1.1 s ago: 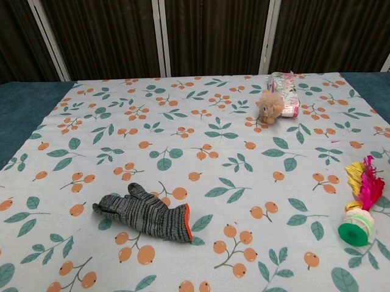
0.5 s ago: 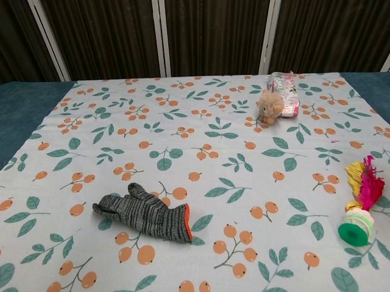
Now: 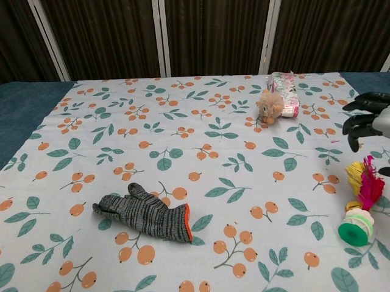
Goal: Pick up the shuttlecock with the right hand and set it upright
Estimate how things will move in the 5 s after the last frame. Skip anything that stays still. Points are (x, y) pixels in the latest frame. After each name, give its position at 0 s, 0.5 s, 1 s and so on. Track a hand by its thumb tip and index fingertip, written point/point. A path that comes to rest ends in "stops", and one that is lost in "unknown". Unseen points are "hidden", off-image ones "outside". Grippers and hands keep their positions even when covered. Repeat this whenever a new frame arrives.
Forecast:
feathered shuttlecock with green base: (361, 202) (361, 202) (361, 202) (361, 202) (361, 202) (361, 202) (360, 203) (360, 202) (361, 184) (368, 149) (378, 122)
right robot hand: (379, 172)/(356, 151) (368, 174)/(354, 159) (369, 173)/(363, 162) (367, 169)/(364, 162) (369, 167)/(356, 159) (372, 170)/(359, 162) (367, 169)/(363, 165) (366, 167)/(362, 164) (369, 145)/(367, 141) (381, 117)/(377, 113) outside

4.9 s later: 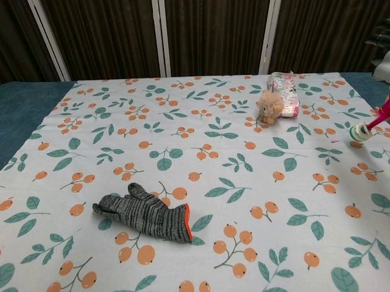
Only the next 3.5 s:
feathered shuttlecock with green base: (378, 119) (381, 133) (386, 144) (385, 141) (387, 146) (385, 132) (385, 125) (385, 125)

